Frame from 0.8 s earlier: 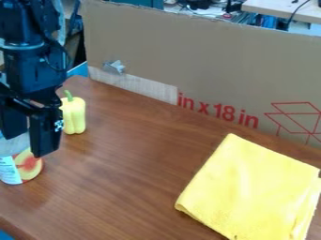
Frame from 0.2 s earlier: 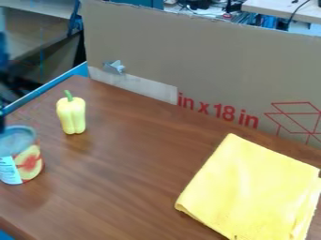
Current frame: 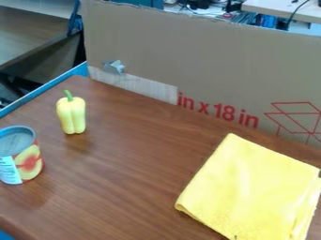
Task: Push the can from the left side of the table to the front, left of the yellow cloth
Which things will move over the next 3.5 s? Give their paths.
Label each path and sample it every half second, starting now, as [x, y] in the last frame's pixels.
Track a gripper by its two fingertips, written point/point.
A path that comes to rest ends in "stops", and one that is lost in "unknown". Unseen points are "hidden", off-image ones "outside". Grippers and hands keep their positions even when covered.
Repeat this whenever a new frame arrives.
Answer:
peach can with gray lid: [18, 155] [18, 155] [18, 155] [34, 179] [51, 198] [69, 210] [88, 221] [95, 226]
black robot gripper: outside outside outside outside [2, 171]/[9, 186] [7, 178]/[24, 193] [12, 186]/[39, 200] [3, 156]/[12, 170]

